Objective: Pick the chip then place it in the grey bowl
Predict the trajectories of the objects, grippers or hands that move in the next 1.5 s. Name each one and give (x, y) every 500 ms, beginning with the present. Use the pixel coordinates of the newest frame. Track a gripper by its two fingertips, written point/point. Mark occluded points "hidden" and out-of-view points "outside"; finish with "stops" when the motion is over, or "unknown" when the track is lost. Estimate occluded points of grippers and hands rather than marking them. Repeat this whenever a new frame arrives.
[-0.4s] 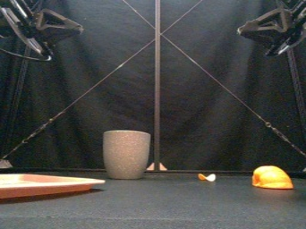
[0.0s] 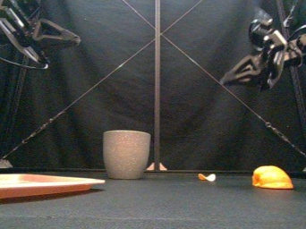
left gripper: (80, 40)/(77, 43) (83, 53)/(80, 55) (83, 57)/(80, 60) (83, 60)/(80, 62)
right gripper: (221, 82)/(223, 84) (216, 147)/(219, 146) (212, 167)/(205, 160) (210, 178)/(197, 168)

